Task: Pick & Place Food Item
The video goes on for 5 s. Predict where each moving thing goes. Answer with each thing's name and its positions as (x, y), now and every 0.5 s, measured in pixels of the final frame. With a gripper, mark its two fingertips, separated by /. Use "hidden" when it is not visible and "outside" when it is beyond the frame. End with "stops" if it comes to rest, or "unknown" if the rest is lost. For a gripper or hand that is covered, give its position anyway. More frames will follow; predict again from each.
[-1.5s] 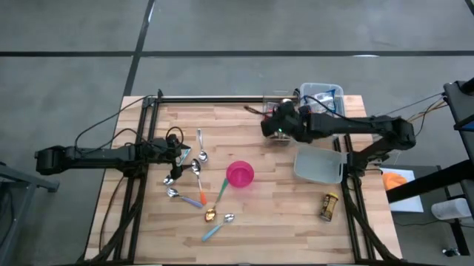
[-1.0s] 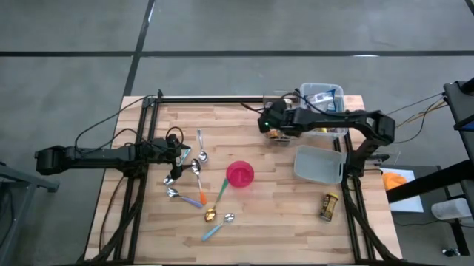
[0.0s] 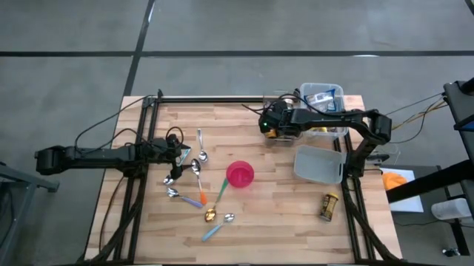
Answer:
yellow-lidded spice jar: (329, 207) (329, 207) (329, 207) (329, 207) (329, 207) hidden hidden hidden hidden (305, 196) (302, 195)
robot's right gripper: (272, 120)/(283, 117) (271, 120)/(282, 118) (265, 131)/(276, 127) (268, 165)/(278, 158) (296, 194)/(307, 192) (321, 209)/(335, 210) (328, 208)/(342, 209) (323, 210)/(336, 211) (307, 204)/(320, 205) (293, 201)/(304, 202) (293, 201)/(305, 202)

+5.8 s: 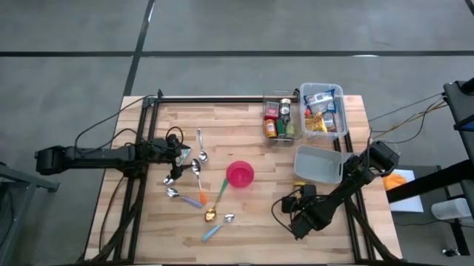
yellow-lidded spice jar: (301, 195) (301, 195) (301, 195) (300, 193) (294, 177) (285, 142) (278, 112) stops
robot's right gripper: (294, 202)/(305, 203) (295, 202)/(304, 203) (294, 202)/(304, 203) (294, 202)/(303, 203) (287, 188)/(296, 187) (282, 150)/(291, 148) (274, 121)/(283, 119) stops

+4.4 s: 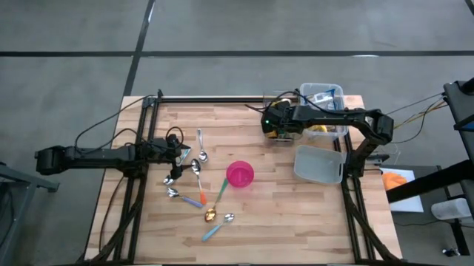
robot's right gripper: (276, 122)/(285, 120) (274, 122)/(286, 121) (273, 123)/(286, 121) (262, 121)/(275, 117) (254, 141)/(266, 133) (254, 164)/(266, 153) (252, 169)/(262, 156) (246, 176)/(255, 162) (239, 200)/(242, 183) (233, 220)/(231, 203) (224, 232)/(221, 216)

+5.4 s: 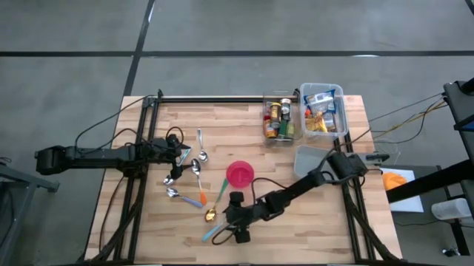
spoon with light blue handle: (218, 227) (218, 227) (218, 227) (218, 225) (219, 225) (233, 224) (252, 221) (262, 219) (263, 219) (264, 216) (265, 214)
robot's right gripper: (225, 228)/(223, 213) (225, 228)/(224, 213) (226, 224)/(225, 215) (225, 222)/(225, 218) (226, 222)/(226, 218) (240, 222)/(239, 218) (271, 219)/(272, 214) (275, 219)/(276, 215) stops

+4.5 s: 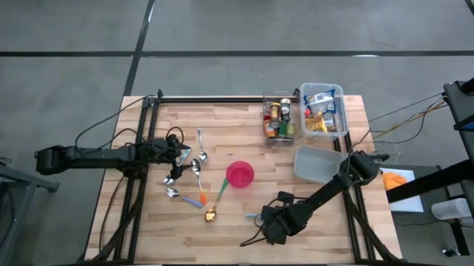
spoon with light blue handle: (264, 216) (265, 214) (269, 211) (288, 197) (308, 179) (316, 172) (318, 171) (316, 170) (313, 169) stops
robot's right gripper: (276, 217)/(276, 217) (276, 217)/(276, 216) (279, 215)/(280, 214) (299, 205)/(300, 204) (319, 189)/(319, 189) (329, 177)/(330, 176) (324, 176)/(324, 175) (324, 176)/(325, 176) (321, 174)/(321, 174) stops

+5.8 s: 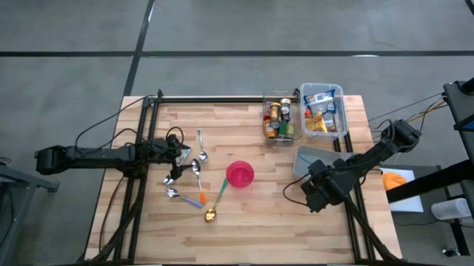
robot's right gripper: (317, 174)/(321, 172) (297, 169)/(301, 166) (278, 172)/(280, 168) (261, 173)/(262, 168) (249, 178)/(247, 174) (238, 188)/(234, 180) (226, 204)/(221, 196) (222, 207)/(216, 199) (219, 208)/(213, 200) stops

